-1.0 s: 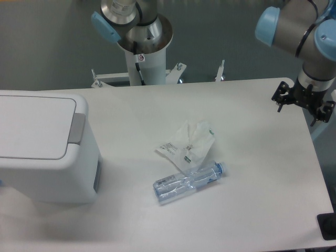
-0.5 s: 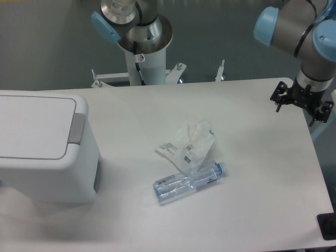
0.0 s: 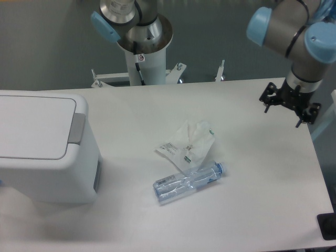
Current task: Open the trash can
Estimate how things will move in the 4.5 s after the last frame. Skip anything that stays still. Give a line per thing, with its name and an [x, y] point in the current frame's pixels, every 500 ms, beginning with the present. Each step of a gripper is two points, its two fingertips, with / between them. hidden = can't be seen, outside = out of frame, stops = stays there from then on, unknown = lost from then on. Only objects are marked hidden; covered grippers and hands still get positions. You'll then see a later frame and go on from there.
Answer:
gripper: [297, 127]/[268, 114] [278, 125]/[250, 111] [250, 131]/[219, 120] [200, 146]/[168, 137] [165, 130]/[130, 121] [135, 138]/[97, 132] [122, 138]/[84, 131] [120, 138]/[82, 132] [120, 138]/[82, 132] [145, 147]/[104, 141]

